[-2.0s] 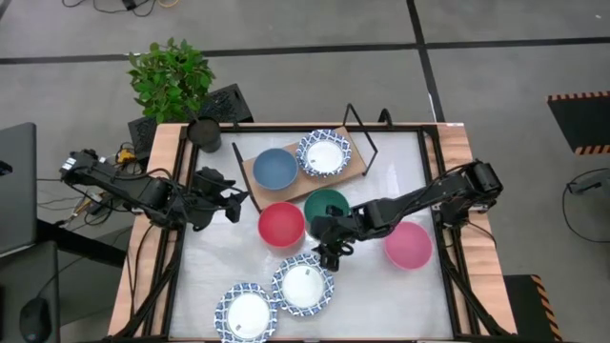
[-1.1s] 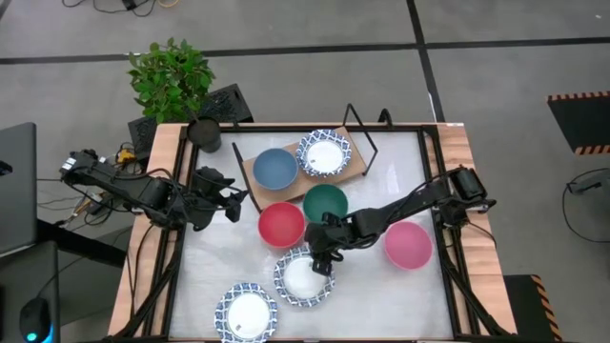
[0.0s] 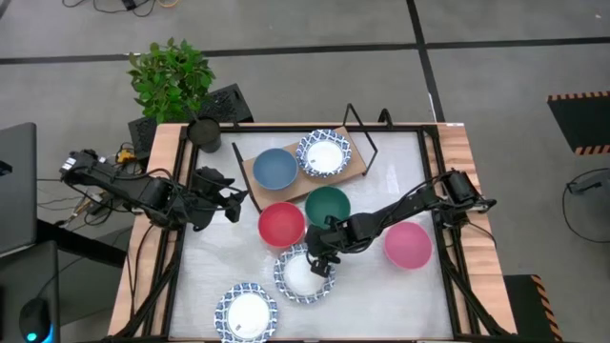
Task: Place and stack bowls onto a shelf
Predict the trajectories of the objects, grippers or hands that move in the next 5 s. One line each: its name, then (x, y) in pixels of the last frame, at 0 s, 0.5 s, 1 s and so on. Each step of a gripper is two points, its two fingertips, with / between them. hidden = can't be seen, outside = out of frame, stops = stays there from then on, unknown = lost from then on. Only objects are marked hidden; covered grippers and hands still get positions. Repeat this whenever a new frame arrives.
blue patterned paper plate: (304, 273) (309, 272) (317, 230) (323, 141) (324, 144) (325, 148) (327, 149) (330, 149) stops
robot's right gripper: (313, 251)/(314, 248) (319, 253)/(320, 251) (329, 205)/(330, 203) (344, 124)/(345, 123) (337, 132)/(339, 131) (342, 136)/(344, 136) (341, 140)/(348, 136) (343, 136)/(351, 132) (344, 140)/(351, 134) (337, 163)/(342, 157) (334, 172)/(338, 166)

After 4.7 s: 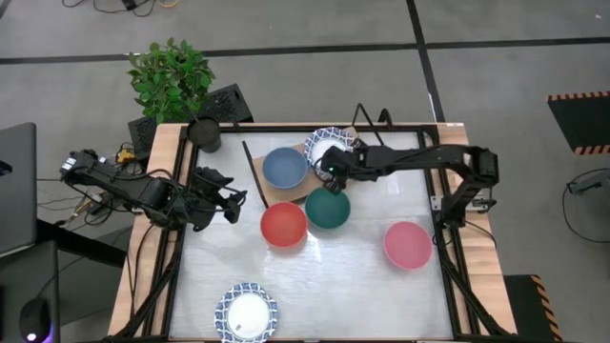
blue patterned paper plate: (246, 314) (246, 314) (246, 314) (246, 314) (244, 314) (248, 314) (259, 287) (274, 243) (289, 200) (294, 181) (295, 180)
robot's left gripper: (235, 179)/(247, 191) (235, 179)/(247, 191) (240, 238)/(244, 254) (240, 274)/(241, 292) (236, 280)/(237, 292) (236, 286)/(236, 287) (249, 279)/(249, 279) (264, 213)/(264, 213) (269, 172)/(269, 172) stops
robot's right gripper: (335, 168)/(339, 162) (333, 170)/(338, 164) (334, 179)/(338, 173) (335, 184)/(339, 177) (335, 184)/(339, 177) (335, 184)/(339, 177) (338, 187)/(341, 180) (344, 181)/(347, 174) (328, 181)/(332, 169) (317, 181)/(322, 167) (319, 173)/(320, 172)

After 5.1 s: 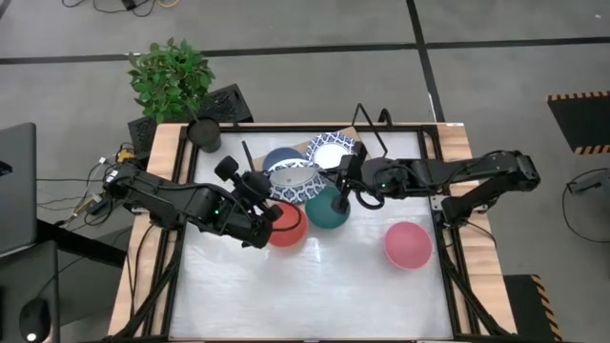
blue patterned paper plate: (295, 180) (305, 171) (327, 127) (329, 135) (331, 143) (333, 150) (334, 153) (340, 152) stops
robot's left gripper: (268, 170)/(270, 172) (259, 150)/(273, 165) (259, 149)/(274, 167) (260, 152)/(274, 169) (261, 155)/(275, 173) (260, 155)/(274, 173) (260, 155)/(274, 173) (260, 155)/(274, 173) (260, 155)/(273, 173) (252, 158)/(266, 176) (253, 200)/(262, 220)
robot's right gripper: (320, 173)/(321, 171) (328, 160)/(329, 159) (349, 126)/(350, 126) (359, 132)/(360, 131) (353, 141)/(354, 141) (353, 143)/(354, 142) (350, 150)/(357, 147) (353, 148)/(361, 144) (357, 138)/(366, 132) (361, 161)/(367, 152) (342, 222)/(341, 210)

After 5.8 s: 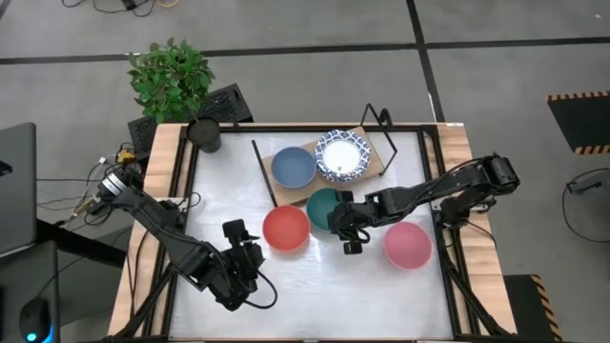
green bowl: (329, 210) (329, 210) (331, 210) (335, 205) (316, 178) (298, 152) (297, 157) (295, 163) (294, 168) stops
robot's left gripper: (260, 237)/(265, 257) (257, 245)/(261, 263) (256, 249)/(259, 268) (253, 256)/(257, 274) (257, 257)/(259, 268) (260, 259)/(261, 264) (249, 231)/(249, 235) (248, 227)/(249, 232) stops
robot's right gripper: (332, 233)/(330, 222) (332, 234)/(331, 223) (332, 236)/(330, 226) (331, 228)/(331, 227) (319, 217)/(319, 216) (294, 178)/(294, 176) (298, 181)/(298, 179) (298, 185)/(296, 181) (298, 190)/(294, 176) (289, 174)/(289, 158) (290, 176)/(290, 172)

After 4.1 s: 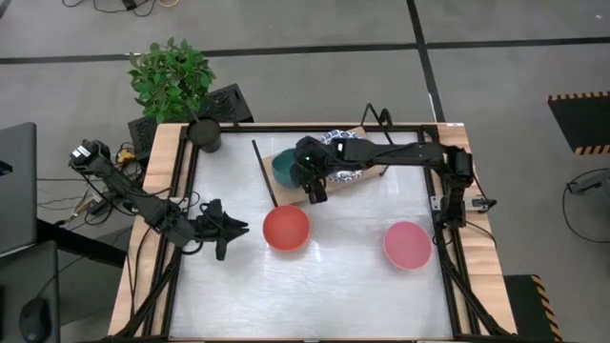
red bowl: (286, 228) (286, 228) (286, 228) (286, 228) (286, 228) (286, 228) (286, 228) (287, 228) (290, 229) (304, 242) (310, 174)
robot's right gripper: (297, 188)/(294, 172) (288, 168)/(289, 156) (290, 174)/(290, 169) (289, 178)/(289, 173) (293, 184)/(293, 179) (299, 208)/(299, 203) (308, 221)/(312, 208) (303, 217)/(308, 205) (306, 220)/(311, 211) (311, 223)/(311, 222) (322, 159)/(323, 158)

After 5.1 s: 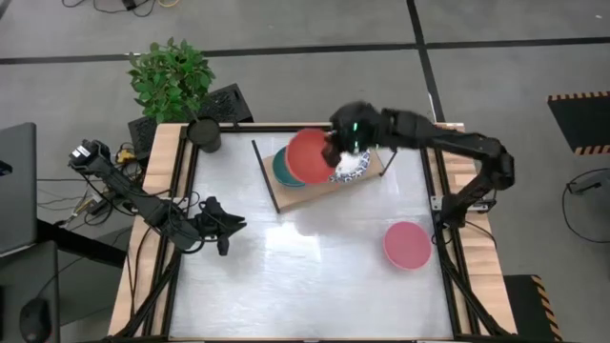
red bowl: (311, 156) (305, 157) (299, 159) (295, 162) stops
pink bowl: (408, 245) (408, 245) (408, 245) (408, 245) (408, 245) (408, 245) (408, 245) (408, 245) (408, 245) (408, 246) (390, 242)
robot's right gripper: (325, 142)/(326, 140) (312, 145)/(313, 144) (311, 145)/(313, 142) (310, 143)/(315, 138) (313, 155)/(316, 150) (324, 157)/(327, 153) (377, 195)/(380, 189) (402, 217)/(411, 207) (398, 223)/(407, 213) (404, 229)/(411, 217) (396, 228)/(397, 226)

